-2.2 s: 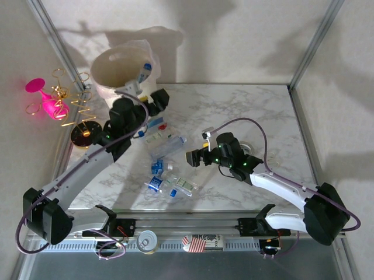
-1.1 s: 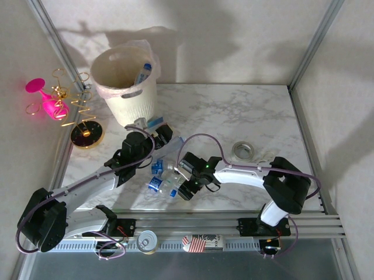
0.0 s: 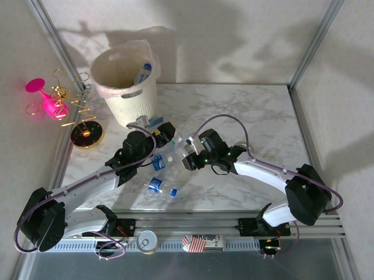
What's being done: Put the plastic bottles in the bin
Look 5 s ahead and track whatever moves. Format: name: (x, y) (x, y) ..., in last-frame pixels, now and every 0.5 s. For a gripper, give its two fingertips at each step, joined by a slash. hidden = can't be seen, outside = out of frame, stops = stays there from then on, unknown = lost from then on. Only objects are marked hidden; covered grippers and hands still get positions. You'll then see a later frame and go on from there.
clear bottle with green and white label: (184, 148) (179, 128) (176, 125) (175, 121) (165, 101) (138, 73) (130, 67) (130, 75) (127, 81) (125, 87) (124, 88)
robot's left gripper: (158, 131)/(172, 124) (166, 134)/(179, 127) (174, 133)/(183, 128) (177, 131)/(184, 127) (162, 98)/(170, 93) (125, 54)/(134, 47) (125, 61)/(134, 54) (123, 58)/(139, 46) (125, 69)/(143, 60) (134, 124)/(148, 116) (135, 131)/(148, 122)
robot's right gripper: (184, 162)/(192, 156) (177, 147)/(185, 142) (175, 145)/(182, 140) (175, 146)/(184, 139) (181, 149)/(196, 139) (186, 147)/(202, 139) (189, 147)/(206, 139) (191, 147)/(208, 140) (182, 158)/(197, 149) (161, 195)/(171, 178) (157, 198)/(166, 181)

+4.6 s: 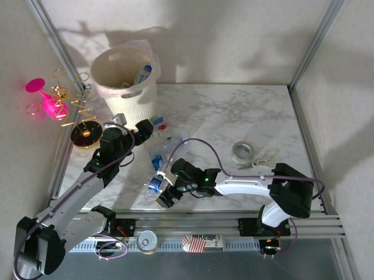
bottle with blue label and blue cap: (160, 187) (159, 188) (159, 188) (166, 167) (175, 142) (179, 133) (180, 129) (176, 123) (159, 98) (141, 81) (127, 69)
robot's left gripper: (135, 130)/(149, 121) (134, 132)/(147, 123) (132, 133)/(145, 124) (134, 127)/(145, 117) (156, 125)/(166, 118) (171, 127)/(182, 121) (177, 128)/(185, 123) (173, 123)/(180, 119) (151, 86)/(158, 82) (116, 57)/(122, 51) (113, 61)/(126, 47)
robot's right gripper: (158, 199)/(168, 182) (156, 198)/(165, 182) (156, 196)/(161, 186) (163, 176)/(169, 168) (175, 148)/(182, 143) (176, 142)/(183, 137) (177, 141)/(184, 136) (176, 143)/(187, 135) (181, 144)/(196, 136) (185, 143)/(202, 136) (187, 143)/(204, 137)

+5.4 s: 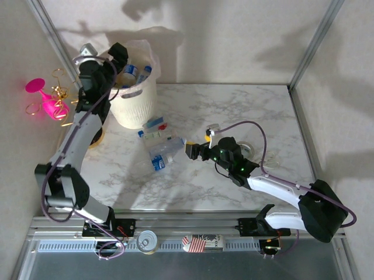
bottle with blue label and white cap: (153, 164) (153, 164) (153, 164) (153, 164) (156, 167) (161, 169) (166, 164) (173, 131) (156, 75) (121, 54) (116, 60)
robot's left gripper: (107, 60)/(120, 46) (117, 93)/(130, 84) (139, 136)/(154, 129) (144, 156)/(162, 151) (149, 169)/(168, 167) (154, 171)/(169, 172) (159, 170)/(170, 170) (173, 136)/(183, 136) (154, 76)/(166, 74) (113, 54)/(125, 49) (109, 66)/(122, 61)

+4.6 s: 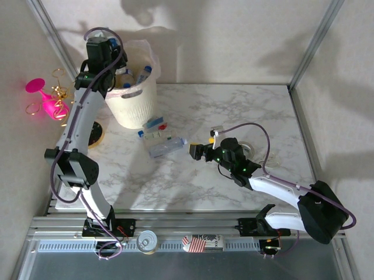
bottle with blue label and white cap: (114, 51) (116, 62) (114, 72) (111, 83) (110, 87) stops
blue-tinted unlabelled bottle: (167, 147) (167, 147) (167, 147) (167, 147) (168, 147) (169, 147) (170, 148) (172, 149) (174, 146) (176, 131) (165, 93)
robot's left gripper: (108, 56)/(120, 51) (108, 67)/(123, 60) (105, 60)/(127, 51) (143, 101)/(161, 97) (160, 134)/(178, 132) (157, 140)/(176, 141) (163, 147)/(182, 150) (160, 150)/(179, 153) (166, 152)/(177, 155) (170, 141)/(179, 143) (165, 92)/(174, 92)
robot's right gripper: (191, 144)/(208, 140) (192, 145)/(209, 141) (192, 146)/(209, 142) (191, 145)/(208, 142) (192, 145)/(210, 144) (195, 146)/(212, 146) (195, 147)/(212, 146) (199, 146)/(216, 146) (199, 146)/(217, 146) (197, 146)/(214, 145) (194, 146)/(209, 143)

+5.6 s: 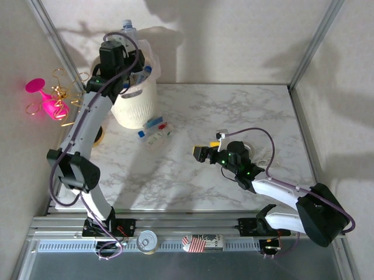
blue-tinted unlabelled bottle: (132, 48) (131, 59) (121, 67) (119, 69) (119, 69) (119, 69) (119, 69) (119, 69) (119, 69) (119, 69) hidden
clear bottle with white label: (158, 138) (158, 138) (158, 138) (158, 138) (158, 138) (158, 138) (159, 138) (160, 137) (162, 136) (163, 123) (148, 85)
robot's left gripper: (132, 56)/(140, 54) (130, 69)/(144, 64) (120, 62)/(141, 55) (123, 81)/(141, 74) (146, 121)/(164, 118) (143, 135)/(162, 133) (147, 141)/(165, 141) (151, 141)/(168, 142) (157, 141)/(168, 143) (159, 130)/(170, 131) (155, 91)/(167, 91)
robot's right gripper: (195, 147)/(210, 144) (195, 147)/(210, 144) (194, 146)/(209, 143) (189, 145)/(204, 142) (187, 146)/(202, 143) (188, 145)/(202, 143) (188, 145)/(203, 143) (189, 146)/(203, 143) (190, 145)/(204, 143) (190, 146)/(205, 144) (189, 143)/(202, 139)

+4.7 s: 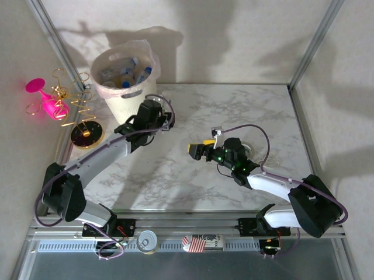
clear bottle with white label: (163, 111) (136, 61) (130, 59) (127, 63) (127, 74) stops
bottle with blue and red label: hidden (153, 126) (153, 126) (153, 126) (153, 126) (153, 126) (153, 126) (154, 125) (156, 123) (158, 123) (160, 123)
robot's left gripper: (159, 115)/(171, 115) (132, 69)/(145, 67) (120, 56)/(132, 53) (121, 65)/(141, 60) (115, 61)/(136, 54) (141, 108)/(159, 105) (137, 130)/(156, 127) (138, 129)/(157, 127) (147, 122)/(165, 120) (151, 123)/(168, 121) (155, 123)/(170, 122)
robot's right gripper: (189, 145)/(203, 142) (192, 143)/(204, 137) (196, 140)/(209, 134) (197, 140)/(210, 135) (195, 142)/(208, 136) (192, 143)/(205, 139) (189, 142)/(202, 138) (191, 140)/(204, 136) (195, 141)/(209, 137) stops

